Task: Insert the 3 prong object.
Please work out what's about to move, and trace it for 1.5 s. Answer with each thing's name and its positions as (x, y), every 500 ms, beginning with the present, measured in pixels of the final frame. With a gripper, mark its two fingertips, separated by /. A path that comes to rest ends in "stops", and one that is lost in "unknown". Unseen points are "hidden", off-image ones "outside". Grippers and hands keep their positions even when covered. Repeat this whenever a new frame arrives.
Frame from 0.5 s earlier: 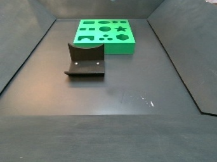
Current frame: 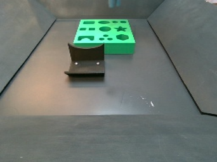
blue three-prong peg: (114, 3) (108, 8) (101, 14) (105, 18)
robot gripper: outside outside (92, 1)/(111, 0) (96, 5)/(115, 5)

